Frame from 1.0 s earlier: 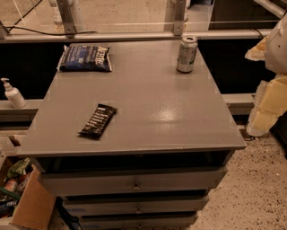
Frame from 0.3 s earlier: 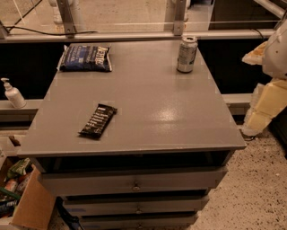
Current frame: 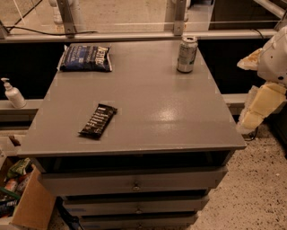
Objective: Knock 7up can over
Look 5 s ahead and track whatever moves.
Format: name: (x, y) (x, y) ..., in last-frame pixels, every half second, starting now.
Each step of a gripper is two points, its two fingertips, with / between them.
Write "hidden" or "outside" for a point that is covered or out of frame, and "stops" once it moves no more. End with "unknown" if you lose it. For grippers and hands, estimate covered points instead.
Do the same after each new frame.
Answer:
silver 7up can: (187, 54) (187, 54) (187, 54) (187, 54) (187, 54) (187, 54) (187, 54) (187, 54) (186, 54) (184, 54) (170, 62)
robot gripper: (240, 129)/(239, 65) (233, 120)/(236, 63) (225, 106)/(230, 54) (221, 106)/(227, 57) (210, 106)/(221, 64) (203, 96)/(216, 59) (195, 85)/(211, 55) (188, 77)/(204, 51) (179, 73)/(194, 47) (176, 70)/(188, 45) (176, 72)/(182, 45)

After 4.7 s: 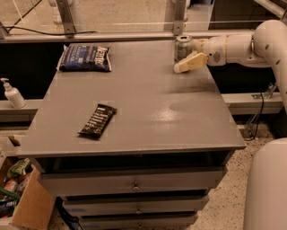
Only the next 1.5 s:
silver 7up can: (183, 54) (163, 67) (157, 71) (158, 71)
robot gripper: (176, 69)/(186, 44) (176, 74)/(180, 45) (183, 77)/(187, 47) (193, 80)/(199, 48)

